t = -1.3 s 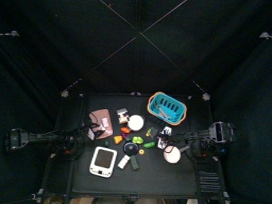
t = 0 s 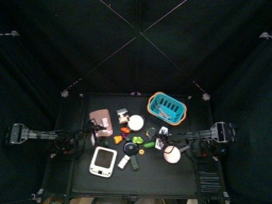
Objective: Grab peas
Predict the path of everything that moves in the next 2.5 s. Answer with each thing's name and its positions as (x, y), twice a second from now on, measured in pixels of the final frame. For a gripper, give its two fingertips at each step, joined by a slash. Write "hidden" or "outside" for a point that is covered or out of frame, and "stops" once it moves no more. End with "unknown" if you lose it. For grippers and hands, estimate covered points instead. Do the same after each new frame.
robot's right gripper: (153, 142)/(155, 135) (152, 142)/(154, 135) (150, 142)/(153, 135) (148, 146)/(149, 139) stops

